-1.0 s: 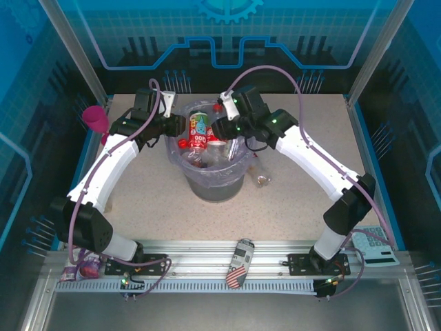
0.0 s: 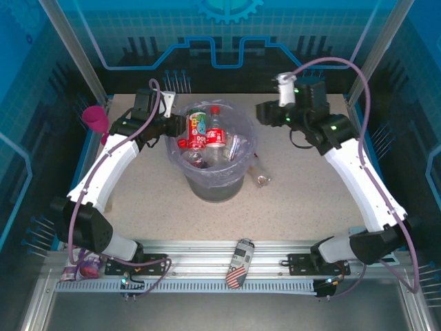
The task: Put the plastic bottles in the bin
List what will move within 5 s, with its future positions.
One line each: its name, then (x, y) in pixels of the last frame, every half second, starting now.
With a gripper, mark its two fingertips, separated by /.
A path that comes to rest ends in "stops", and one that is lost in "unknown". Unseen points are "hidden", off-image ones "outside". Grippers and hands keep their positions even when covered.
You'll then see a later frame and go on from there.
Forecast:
clear bottle with yellow cap: (253, 161) (253, 161) (255, 161) (260, 161) (276, 168) (280, 170) (284, 156) (290, 132) (255, 103) (227, 114) (222, 124)
robot's right gripper: (258, 108)/(274, 105) (262, 140)/(278, 139) (243, 150)/(260, 148) (252, 153)/(265, 154) (269, 157)/(289, 160) (272, 163)/(289, 165) (274, 156)/(287, 158) (285, 122)/(297, 124) (249, 92)/(260, 91) (219, 108)/(231, 108) (216, 121)/(228, 121)

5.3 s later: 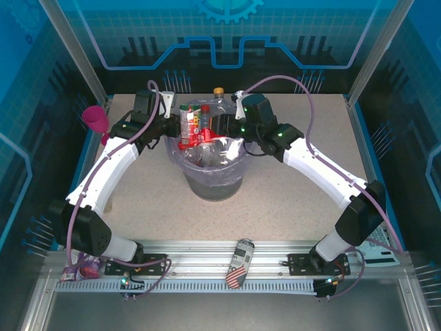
clear bottle with yellow cap: (221, 128) (230, 125) (229, 128) (227, 129) stops
robot's left gripper: (172, 122)/(181, 123) (163, 125)/(180, 127) (153, 117)/(176, 119) (171, 125)/(189, 126) (171, 123)/(190, 124) (133, 130)/(159, 125) (126, 164)/(150, 156) (136, 160)/(160, 155) (142, 154)/(166, 153) (141, 151)/(165, 150) (142, 151)/(165, 150)
robot's right gripper: (214, 123)/(228, 122) (219, 121)/(240, 116) (228, 120)/(244, 115) (223, 124)/(238, 121) (230, 117)/(248, 114) (281, 123)/(303, 123) (292, 168)/(316, 167) (290, 161)/(314, 161) (286, 157)/(310, 154) (284, 158)/(308, 155) (289, 155)/(312, 153)

